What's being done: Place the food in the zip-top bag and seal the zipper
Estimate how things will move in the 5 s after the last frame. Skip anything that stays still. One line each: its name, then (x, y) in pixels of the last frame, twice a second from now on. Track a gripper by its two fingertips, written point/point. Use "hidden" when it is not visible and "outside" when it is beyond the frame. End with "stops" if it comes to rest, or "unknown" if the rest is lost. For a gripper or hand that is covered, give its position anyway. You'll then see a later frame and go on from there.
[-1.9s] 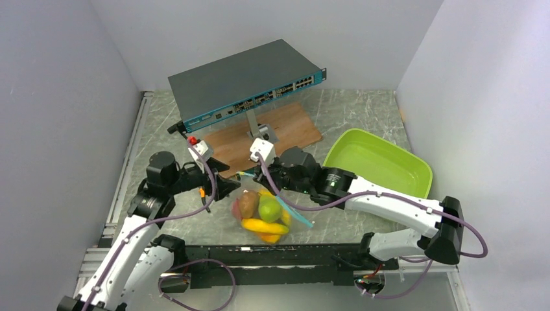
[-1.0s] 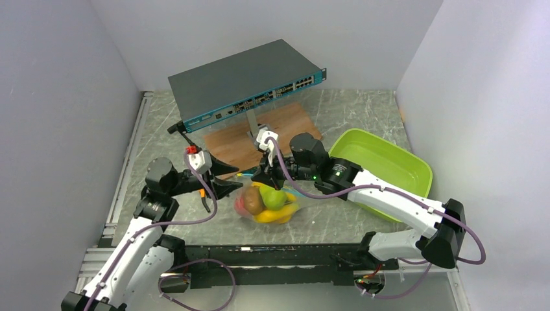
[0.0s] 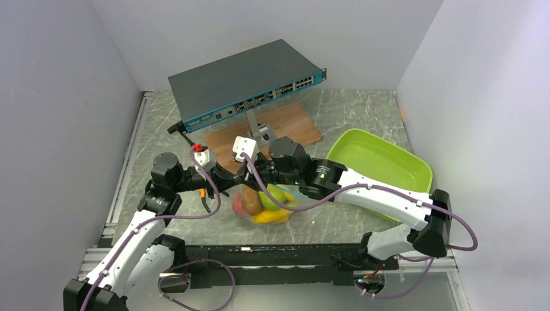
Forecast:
clear zip-top bag with blue zipper: (268, 200) (268, 200) (268, 203) (267, 202) (265, 203) (261, 198) (256, 193) (253, 190) stops
green pear: (272, 198) (272, 199) (271, 203) (271, 200) (271, 201) (266, 198) (260, 194) (256, 192) stops
brown potato: (251, 200) (251, 201) (250, 205) (251, 205) (252, 206) (246, 201) (240, 195) (237, 191) stops
red fruit: (242, 204) (242, 205) (242, 207) (242, 211) (241, 212) (238, 206) (235, 200) (232, 196) stops
yellow banana bunch: (274, 210) (274, 210) (274, 213) (274, 212) (273, 213) (269, 210) (265, 207) (262, 205) stops
robot's left gripper: (243, 180)/(243, 180) (244, 182)/(244, 182) (246, 182)/(246, 187) (247, 183)/(247, 183) (246, 182)/(246, 182) (242, 177)/(242, 177) (232, 166)/(232, 166) (225, 163)/(225, 163) (224, 164)/(224, 164) (216, 165)/(222, 169) (203, 159)/(222, 176)
robot's right gripper: (235, 179)/(237, 173) (237, 176)/(238, 175) (238, 179)/(238, 179) (241, 178)/(241, 178) (251, 180)/(251, 180) (266, 182)/(266, 182) (273, 185)/(273, 185) (283, 190)/(284, 190) (288, 195)/(288, 195) stops

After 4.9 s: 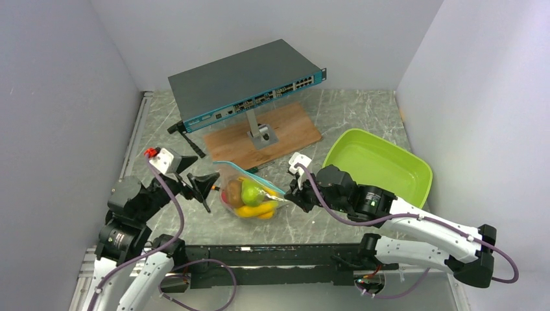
clear zip-top bag with blue zipper: (250, 192) (249, 192) (249, 194) (250, 195) (251, 196) (250, 197) (249, 197) (249, 197) (249, 197) (241, 201) (237, 203)
green pear: (252, 192) (252, 192) (254, 195) (255, 196) (254, 198) (253, 198) (251, 198) (251, 198) (251, 198) (241, 205) (237, 209)
yellow banana bunch: (259, 205) (259, 205) (259, 205) (260, 205) (260, 206) (260, 208) (259, 209) (259, 209) (259, 209) (250, 212) (246, 214)
robot's left gripper: (198, 157)/(218, 172) (246, 170)/(254, 200) (265, 179)/(266, 191) (260, 188)/(260, 188) (260, 187)/(260, 194) (278, 185)/(277, 201) (279, 191)/(278, 202) (277, 190)/(276, 197) (276, 194)/(276, 194) (236, 197)/(236, 197) (244, 199)/(244, 199)
robot's right gripper: (286, 194)/(286, 194) (280, 196)/(280, 196) (278, 198)/(278, 197) (281, 198)/(289, 186) (276, 194)/(276, 194) (275, 196)/(275, 196) (275, 197)/(275, 197) (275, 197)/(275, 197) (275, 196)/(275, 196) (284, 188)/(284, 188) (256, 205)/(261, 190)

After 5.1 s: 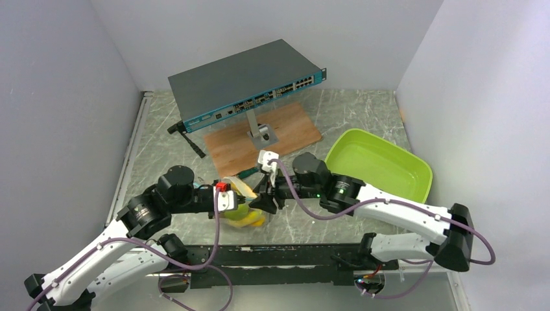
clear zip-top bag with blue zipper: (238, 203) (240, 203) (242, 203) (257, 209) (261, 210) (264, 209) (268, 207) (276, 205) stops
green pear: (237, 209) (238, 209) (241, 207) (258, 208) (264, 207) (269, 207) (274, 206) (282, 204) stops
brown potato: hidden hidden hidden (242, 214) (246, 214) (251, 214) (257, 212) (264, 210) stops
red fruit: hidden hidden hidden (236, 216) (238, 218) (244, 219) (249, 218) (257, 214) stops
yellow banana bunch: (247, 214) (248, 214) (251, 213) (268, 214) (273, 214) (277, 214) (283, 212) (290, 210) stops
robot's left gripper: (245, 200)/(245, 200) (247, 202)/(247, 202) (249, 198)/(249, 198) (246, 191)/(246, 191) (231, 192)/(231, 192) (225, 193)/(225, 193) (214, 185)/(220, 198) (212, 175)/(231, 191) (234, 182)/(241, 192) (231, 180)/(241, 195) (205, 167)/(225, 170)
robot's right gripper: (249, 205)/(253, 192) (248, 204)/(249, 199) (255, 199)/(255, 199) (277, 191)/(277, 191) (288, 187)/(288, 187) (294, 186)/(294, 186) (301, 185)/(301, 185) (304, 185)/(304, 185) (304, 185)/(304, 185) (300, 185)/(300, 185) (277, 196)/(291, 171)

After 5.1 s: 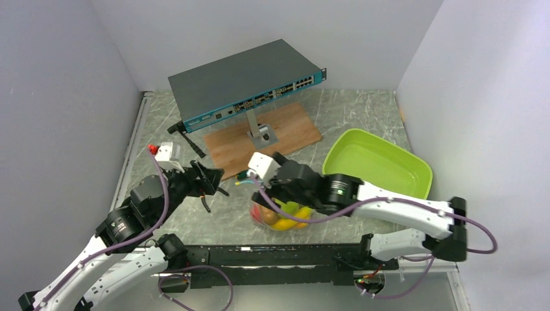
robot's left gripper: (202, 168)/(222, 169) (193, 184)/(215, 186) (221, 181)/(240, 197) (243, 174)/(253, 194) (257, 176)/(258, 193) (259, 186)/(259, 186) (258, 185)/(258, 185) (256, 184)/(256, 184) (255, 182)/(256, 186) (256, 178)/(257, 184) (258, 183)/(258, 183)
robot's right gripper: (262, 195)/(275, 170) (249, 183)/(255, 170) (255, 178)/(255, 178) (266, 177)/(266, 177) (265, 177)/(265, 177) (263, 179)/(263, 177) (251, 181)/(252, 176) (255, 180)/(255, 179) (262, 182)/(262, 182) stops

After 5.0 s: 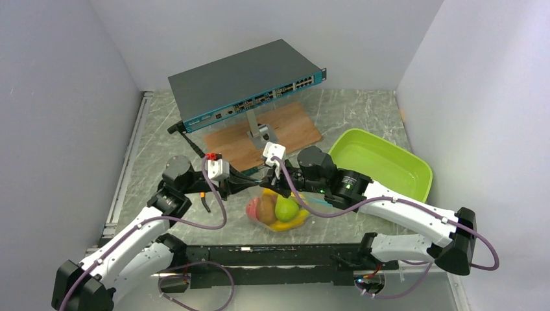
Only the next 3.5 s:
green pear: (286, 209) (285, 208) (280, 206) (277, 203) stops
robot's left gripper: (258, 183)/(258, 183) (250, 178)/(250, 178) (238, 174)/(238, 174) (235, 173)/(235, 173) (235, 174)/(235, 174) (236, 172)/(239, 183) (214, 152)/(230, 178) (128, 125)/(162, 136)
robot's right gripper: (260, 182)/(260, 182) (277, 188)/(278, 187) (293, 192)/(293, 191) (305, 194)/(305, 193) (310, 196)/(310, 195) (301, 207)/(311, 190) (297, 192)/(317, 170) (329, 137)/(361, 130)

